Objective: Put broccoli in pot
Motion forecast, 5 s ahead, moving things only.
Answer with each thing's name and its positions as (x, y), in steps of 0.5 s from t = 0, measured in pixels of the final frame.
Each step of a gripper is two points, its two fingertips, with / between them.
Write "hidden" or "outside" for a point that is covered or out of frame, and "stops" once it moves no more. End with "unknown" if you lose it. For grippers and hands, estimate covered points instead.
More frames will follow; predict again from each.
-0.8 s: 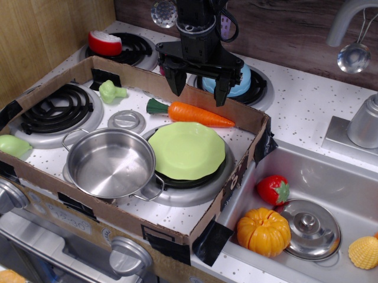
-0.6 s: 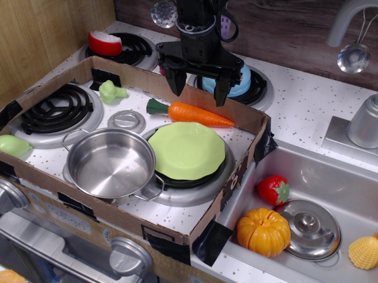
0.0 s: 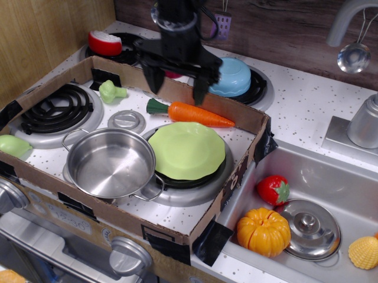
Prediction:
light green toy broccoli: (112, 92) (112, 92) (112, 92) (112, 92) (112, 92) (111, 90) (111, 86) (109, 81) (98, 69) (93, 78) (92, 103)
black robot gripper: (155, 94)/(198, 105) (137, 78)/(177, 92) (111, 74)/(146, 87) (97, 77)/(129, 89) (95, 86)/(125, 97) (97, 90)/(126, 101) (98, 88)/(124, 98) (96, 85)/(121, 94) (84, 72)/(114, 83) (77, 82)/(112, 93) (73, 108)/(113, 116)

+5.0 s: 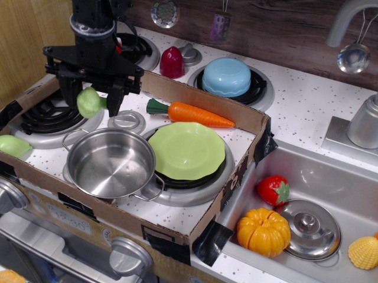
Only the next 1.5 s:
light green toy broccoli: (92, 103) (94, 127) (105, 165) (125, 172)
black robot gripper: (73, 108)/(113, 116) (75, 135)/(116, 140) (85, 143)/(133, 149) (91, 135)/(141, 143)

